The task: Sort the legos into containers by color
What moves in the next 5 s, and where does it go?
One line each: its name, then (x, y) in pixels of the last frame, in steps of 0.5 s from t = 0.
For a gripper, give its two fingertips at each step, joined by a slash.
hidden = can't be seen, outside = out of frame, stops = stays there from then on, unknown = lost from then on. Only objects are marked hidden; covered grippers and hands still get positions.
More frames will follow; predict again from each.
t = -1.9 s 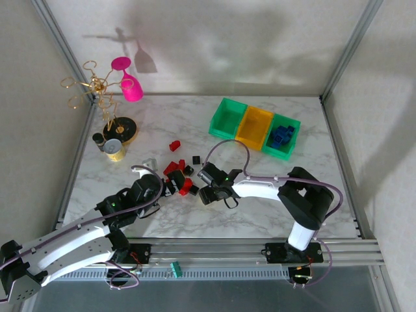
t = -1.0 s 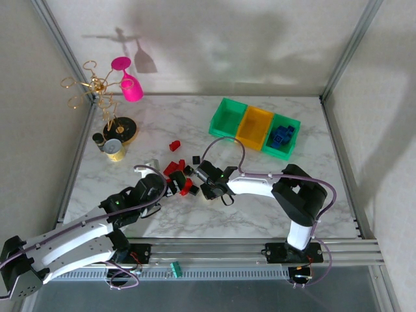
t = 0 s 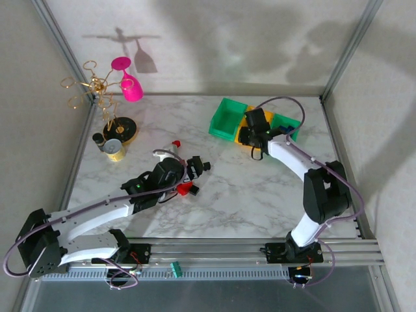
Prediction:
black lego brick: (206, 166) (206, 166) (206, 166) (206, 166) hidden hidden hidden hidden hidden hidden (259, 130)
robot's left gripper: (177, 166)/(197, 160) (182, 160)/(203, 153) (181, 156)/(202, 149) (169, 166)/(189, 159) (162, 172)/(181, 164) (161, 173)/(180, 165) (161, 174)/(181, 166) (161, 172)/(182, 164) (165, 151)/(188, 145) (171, 139)/(193, 136) (176, 140)/(198, 140)
robot's right gripper: (243, 136)/(251, 138) (249, 123)/(258, 126) (243, 120)/(255, 122) (220, 146)/(234, 146) (201, 165)/(216, 163) (200, 162)/(211, 160) (200, 163)/(209, 160) (203, 163)/(209, 161) (219, 140)/(226, 140) (253, 118)/(259, 120) (255, 117)/(265, 119)

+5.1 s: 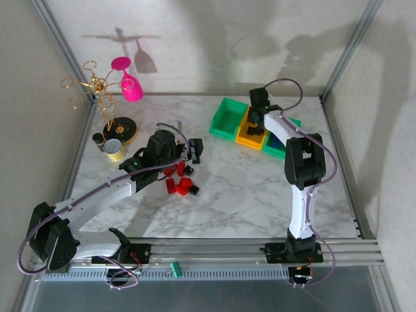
robot's left gripper: (176, 141)/(199, 141) (174, 141)/(196, 140) (163, 156)/(184, 152) (151, 171)/(172, 165) (147, 174)/(168, 167) (146, 174)/(167, 167) (149, 175)/(169, 167) (158, 169)/(178, 163) (166, 162)/(186, 156) (169, 159)/(188, 152) (163, 158)/(182, 150)
robot's right gripper: (255, 117)/(265, 119) (241, 118)/(254, 120) (212, 151)/(227, 150) (192, 187)/(207, 181) (193, 195)/(205, 189) (192, 191)/(199, 187) (201, 181)/(207, 179) (238, 145)/(245, 146) (254, 121)/(261, 122) (252, 115)/(262, 116) (237, 124)/(249, 125)

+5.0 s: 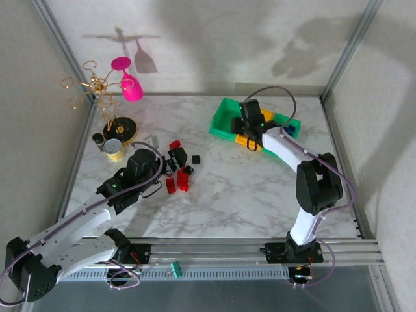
black lego brick: (196, 160) hidden hidden hidden hidden hidden hidden hidden hidden hidden (253, 122)
robot's left gripper: (163, 158)/(182, 150) (152, 168)/(171, 160) (145, 174)/(164, 164) (144, 175)/(163, 165) (145, 175)/(164, 165) (149, 175)/(168, 166) (160, 165)/(179, 157) (164, 160)/(183, 152) (163, 159)/(182, 151) (155, 163)/(173, 155) (150, 172)/(169, 162)
robot's right gripper: (236, 124)/(248, 125) (212, 150)/(226, 149) (194, 157)/(209, 155) (192, 157)/(205, 155) (196, 157)/(203, 156) (209, 147)/(215, 146) (249, 126)/(255, 128) (250, 116)/(258, 118) (245, 118)/(257, 120) (216, 142)/(229, 140) (193, 167)/(207, 163)

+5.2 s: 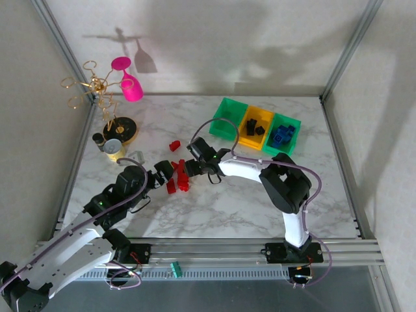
robot's left gripper: (149, 173)/(168, 163) (148, 172)/(166, 163) (148, 173)/(166, 163) (148, 173)/(167, 164) (152, 173)/(170, 164) (163, 167)/(182, 159) (168, 161)/(187, 153) (163, 158)/(182, 150) (154, 166)/(173, 157) (144, 176)/(163, 166) (140, 177)/(159, 167)
robot's right gripper: (189, 169)/(203, 164) (183, 170)/(197, 165) (181, 170)/(193, 166) (189, 169)/(196, 166) (202, 160)/(208, 159) (245, 128)/(251, 129) (249, 121)/(258, 122) (233, 120)/(247, 121) (202, 156)/(217, 152) (184, 178)/(199, 171) (176, 186)/(192, 179)

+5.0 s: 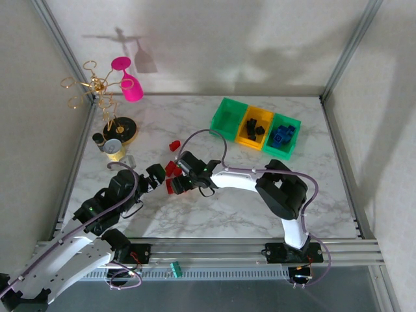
red lego brick: (183, 186) hidden hidden hidden hidden hidden hidden hidden (225, 124) stops
robot's left gripper: (140, 177)/(159, 167) (140, 179)/(160, 168) (141, 180)/(160, 169) (140, 179)/(159, 169) (142, 178)/(161, 168) (153, 172)/(172, 162) (160, 164)/(179, 154) (159, 162)/(178, 152) (149, 170)/(167, 160) (145, 175)/(164, 165) (145, 175)/(163, 164)
robot's right gripper: (176, 186)/(191, 179) (177, 189)/(191, 184) (183, 189)/(196, 185) (183, 186)/(193, 183) (193, 175)/(203, 173) (225, 126)/(234, 126) (225, 112)/(237, 113) (212, 123)/(227, 121) (190, 162)/(206, 157) (179, 182)/(196, 176) (177, 179)/(191, 175)

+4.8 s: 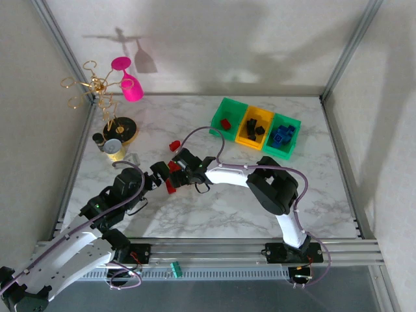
robot's left gripper: (145, 175)/(163, 164) (145, 176)/(164, 165) (145, 175)/(164, 165) (151, 168)/(171, 158) (160, 160)/(178, 150) (161, 160)/(180, 150) (156, 161)/(174, 151) (146, 168)/(164, 158) (140, 174)/(158, 162) stops
robot's right gripper: (175, 180)/(192, 175) (181, 179)/(191, 176) (187, 171)/(196, 168) (215, 136)/(223, 135) (224, 111)/(234, 112) (223, 116)/(236, 116) (202, 136)/(217, 134) (179, 170)/(195, 166) (166, 188)/(183, 183) (171, 187)/(182, 183) (177, 185)/(184, 183)

